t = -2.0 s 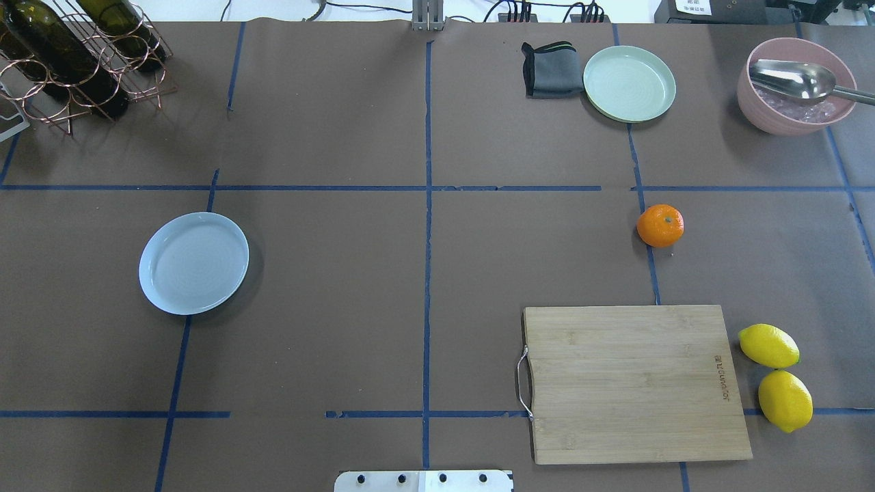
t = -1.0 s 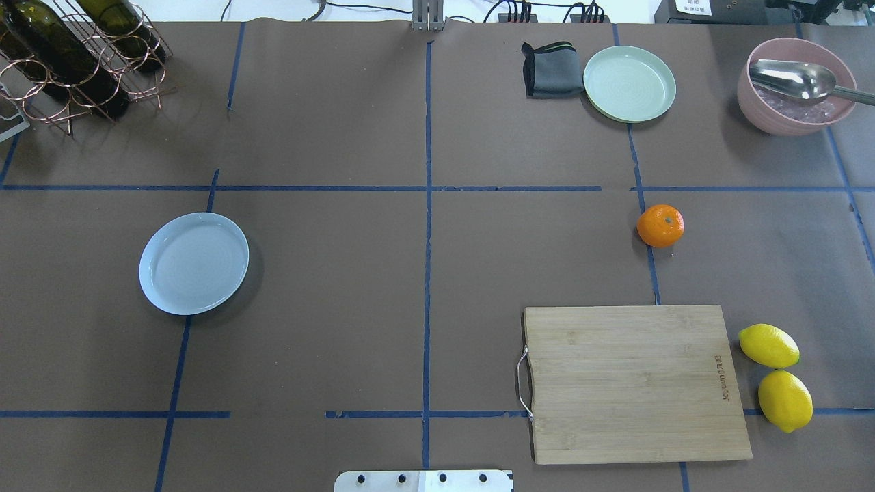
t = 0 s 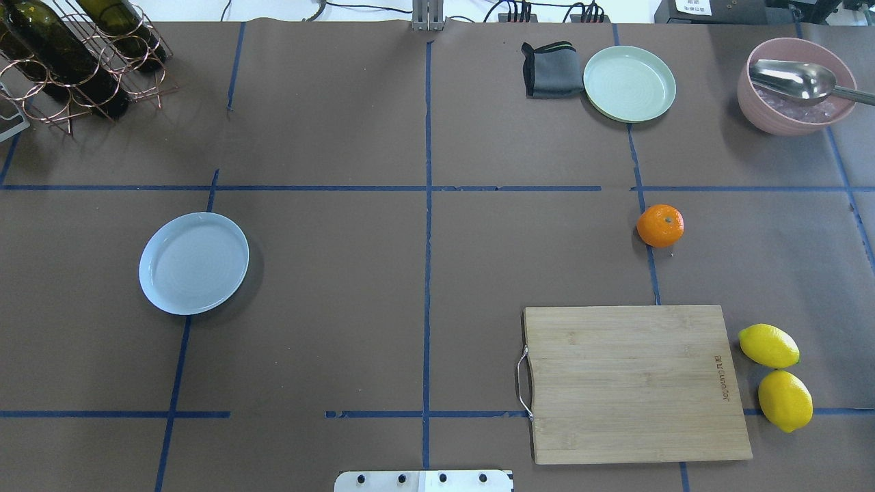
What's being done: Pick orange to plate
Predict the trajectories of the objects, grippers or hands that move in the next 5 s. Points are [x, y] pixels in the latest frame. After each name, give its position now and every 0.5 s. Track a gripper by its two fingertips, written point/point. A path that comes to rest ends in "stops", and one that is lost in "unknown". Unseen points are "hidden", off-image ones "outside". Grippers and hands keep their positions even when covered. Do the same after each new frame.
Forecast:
light blue plate: [194, 262] [194, 262] [194, 262] [194, 262] [241, 241] [318, 205] [405, 202] [421, 219] [427, 225] stops
robot's left gripper: outside [53, 193]/[97, 204] [118, 236]/[148, 238] [145, 253]/[160, 255] [163, 251]/[164, 251] [253, 205]/[254, 205] [354, 198]/[356, 198] [379, 221]/[380, 221] [352, 213]/[380, 213] [199, 153]/[249, 171] outside

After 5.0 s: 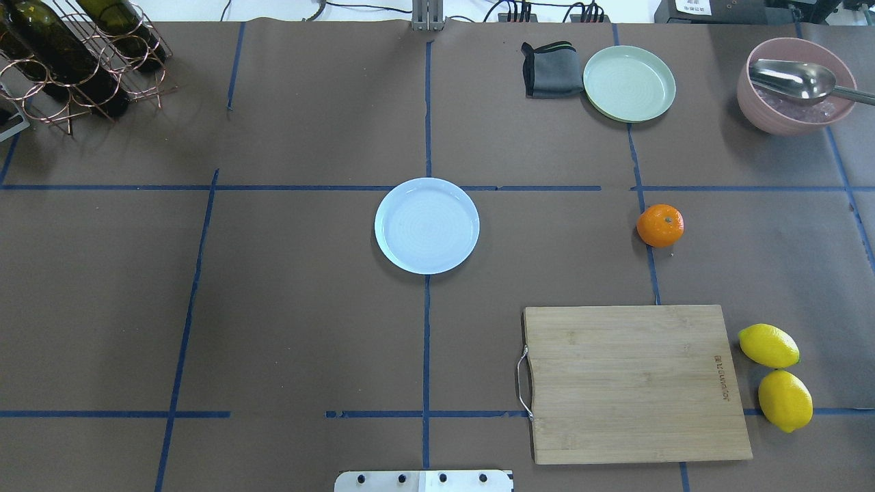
orange: [660, 225] [660, 225] [660, 225] [660, 225] [660, 225] [660, 225] [660, 225] [660, 225] [658, 225] [618, 213] [577, 201]
robot's left gripper: outside/[12, 121] outside outside outside outside stops
robot's right gripper: outside [867, 171]/outside [807, 181]/[853, 164] [719, 192]/[768, 177] [661, 213]/[709, 199] [649, 227]/[697, 212] [645, 229]/[692, 214] [638, 228]/[685, 214] [636, 234]/[682, 219] [633, 238]/[675, 223] [572, 213]/[611, 204]

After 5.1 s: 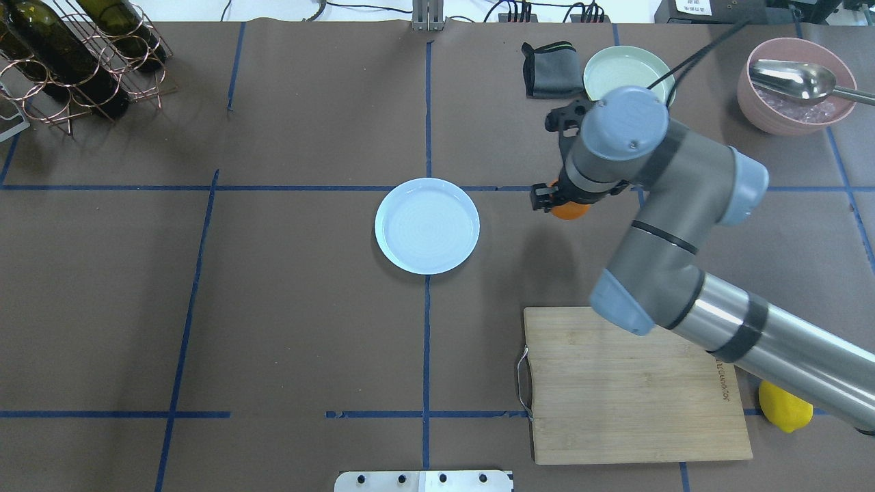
orange: [569, 198] hidden hidden hidden hidden hidden [431, 224] stops
robot's right gripper: [548, 208]/[588, 199] [433, 202]/[474, 199] [412, 228]/[450, 226] [415, 231]/[453, 229] [406, 226]/[452, 225] [409, 193]/[458, 190] [502, 136]/[553, 123] [692, 106]/[743, 79] outside outside outside

